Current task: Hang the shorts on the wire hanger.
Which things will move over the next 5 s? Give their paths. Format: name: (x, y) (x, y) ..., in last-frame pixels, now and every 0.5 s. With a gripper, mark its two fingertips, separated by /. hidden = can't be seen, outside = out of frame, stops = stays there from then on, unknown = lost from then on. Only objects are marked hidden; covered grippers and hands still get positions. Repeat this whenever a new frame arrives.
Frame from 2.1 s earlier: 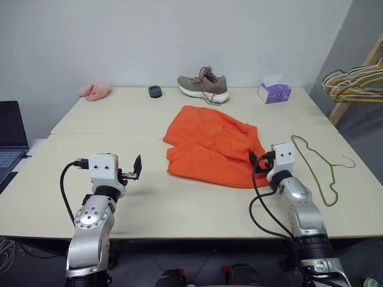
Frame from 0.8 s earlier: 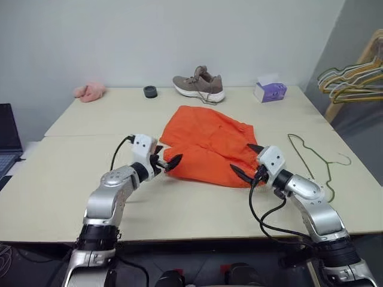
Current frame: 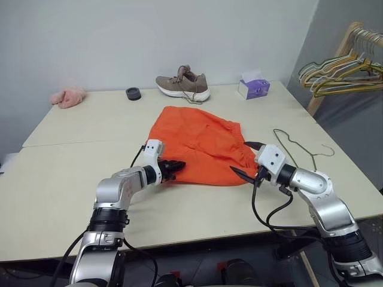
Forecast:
orange shorts: (199, 147) (201, 147) (198, 148) (197, 147) (197, 146) (195, 147) (191, 154) (186, 178) (186, 179) (188, 180) (192, 179)
green wire hanger: (303, 159) (306, 160) (302, 159) (301, 158) (301, 158) (298, 157) (296, 157) (301, 160) (305, 161) (307, 162) (313, 164)
left gripper: (181, 162)/(186, 163) (165, 156)/(166, 158) (161, 168)/(163, 170) (162, 165)/(167, 168) (160, 157)/(170, 173) (162, 169)/(168, 183) (158, 190)/(160, 193) (145, 225)/(147, 228) (138, 207)/(149, 225) (130, 182)/(146, 210) (143, 155)/(154, 177)
right gripper: (229, 166)/(244, 142) (231, 171)/(242, 147) (239, 188)/(241, 166) (241, 178)/(242, 169) (241, 175)/(242, 172) (240, 174)/(240, 171) (238, 180)/(239, 177) (241, 205)/(242, 200) (232, 224)/(229, 204) (231, 228)/(225, 195) (241, 190)/(247, 166)

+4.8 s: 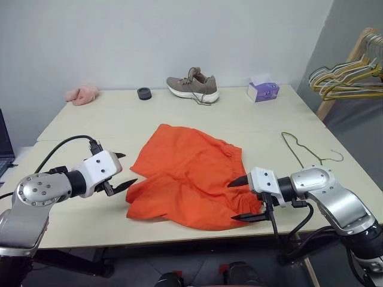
orange shorts: (191, 180) (193, 179) (186, 181) (179, 184) (177, 184) (176, 184) stops
green wire hanger: (312, 164) (314, 163) (302, 161) (291, 158) (267, 153) (235, 147) (204, 141) (194, 143) (191, 148) (192, 157) (193, 167)
left gripper: (126, 155)/(138, 178) (168, 154)/(180, 175) (177, 152)/(188, 173) (186, 149)/(196, 171) (184, 149)/(194, 171) (177, 150)/(187, 170) (171, 152)/(181, 170) (171, 160)/(177, 170) (170, 168)/(172, 172) (172, 174)/(173, 176) (174, 179)/(175, 181)
right gripper: (230, 218)/(227, 186) (258, 148)/(278, 136) (275, 154)/(287, 147) (291, 161)/(296, 158) (277, 156)/(279, 154) (249, 144)/(250, 142) (221, 133)/(221, 131) (217, 135)/(218, 127) (222, 142)/(224, 124) (225, 156)/(227, 144) (227, 172)/(229, 169)

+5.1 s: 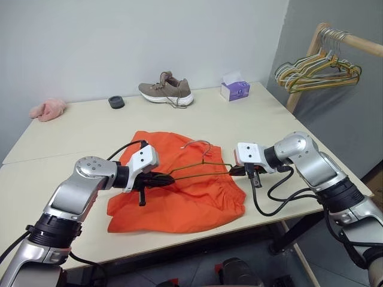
orange shorts: (174, 184) (174, 184) (174, 184) (174, 184) (176, 184) (175, 183) (177, 183) (178, 182) (179, 182) (174, 181) (170, 178)
green wire hanger: (194, 167) (202, 171) (249, 156) (257, 163) (261, 168) (259, 163) (260, 164) (261, 165) (245, 160) (226, 154) (209, 145)
left gripper: (174, 179)/(175, 181) (176, 166)/(181, 176) (153, 177)/(161, 188) (159, 183)/(166, 197) (162, 177)/(170, 190) (160, 171)/(169, 184) (160, 173)/(169, 186) (160, 175)/(169, 188) (165, 172)/(172, 186) (167, 169)/(176, 182) (145, 131)/(165, 146)
right gripper: (229, 173)/(229, 171) (239, 179)/(239, 176) (271, 181)/(272, 179) (272, 195)/(274, 193) (272, 202)/(274, 200) (272, 195)/(273, 193) (273, 197)/(274, 195) (273, 199)/(275, 197) (255, 191)/(256, 189) (230, 179)/(232, 177) (228, 169)/(229, 167)

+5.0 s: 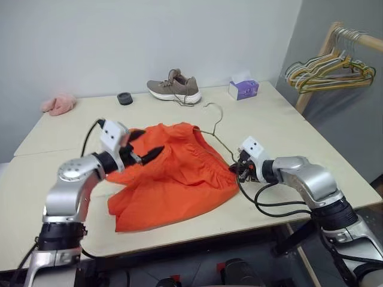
orange shorts: (170, 178) (164, 181) (161, 184) (160, 186) (159, 188) (158, 189) (155, 191) (154, 190) (153, 190) (155, 190) (159, 190)
green wire hanger: (209, 145) (193, 148) (185, 151) (180, 151) (177, 143) (175, 146) (162, 152) (159, 138) (161, 137) (159, 140) (156, 145)
left gripper: (145, 131)/(165, 146) (159, 132)/(169, 155) (165, 144)/(171, 159) (167, 159)/(169, 161) (164, 160)/(165, 162) (162, 164)/(163, 165) (147, 172)/(149, 174) (148, 161)/(149, 162) (149, 160)/(151, 162) (148, 164)/(150, 166) (145, 171)/(147, 173)
right gripper: (228, 169)/(229, 167) (220, 163)/(221, 161) (216, 161)/(217, 159) (218, 165)/(220, 159) (233, 186)/(243, 166) (213, 183)/(226, 170) (223, 171)/(226, 168) (218, 171)/(223, 162) (205, 169)/(213, 161) (208, 162)/(214, 156) (220, 155)/(223, 153)

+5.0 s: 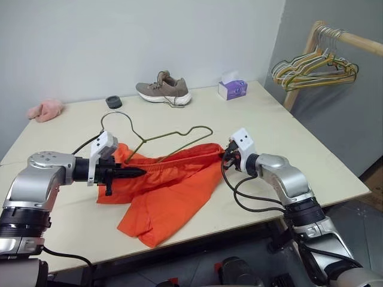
orange shorts: (159, 190) (160, 188) (161, 187) (162, 185) (165, 185) (168, 186) (169, 189) (171, 190) (199, 179) (257, 158) (313, 142)
green wire hanger: (156, 145) (157, 152) (158, 158) (164, 162) (171, 168) (174, 171) (178, 171) (184, 168) (225, 152) (295, 134) (353, 127)
left gripper: (145, 171)/(147, 173) (146, 175)/(147, 176) (146, 178)/(147, 180) (150, 179)/(151, 181) (156, 183)/(157, 185) (158, 184)/(160, 186) (160, 180)/(161, 184) (156, 160)/(160, 172) (152, 148)/(160, 159) (189, 139)/(196, 152) (236, 134)/(244, 151)
right gripper: (220, 155)/(223, 153) (216, 156)/(218, 153) (212, 156)/(214, 153) (207, 160)/(210, 154) (209, 172)/(211, 155) (215, 179)/(218, 159) (208, 177)/(209, 169) (215, 170)/(216, 167) (246, 171)/(247, 169) (301, 165)/(302, 162) (349, 152)/(351, 150)

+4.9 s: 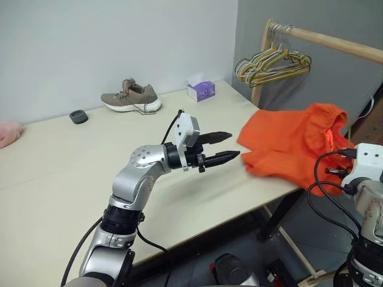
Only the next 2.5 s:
orange shorts: (302, 145) (356, 127) (357, 134) (359, 136) (359, 142) (355, 155)
green wire hanger: (346, 135) (381, 96) hidden hidden hidden hidden
left gripper: (232, 135)/(241, 152) (251, 127)/(260, 147) (260, 125)/(269, 147) (270, 113)/(280, 134) (271, 107)/(283, 127) (267, 108)/(278, 128)
right gripper: (342, 158)/(344, 155) (376, 129)/(378, 126) (376, 132)/(378, 129) (377, 132)/(379, 130) (375, 123)/(381, 120) (370, 103)/(382, 100)

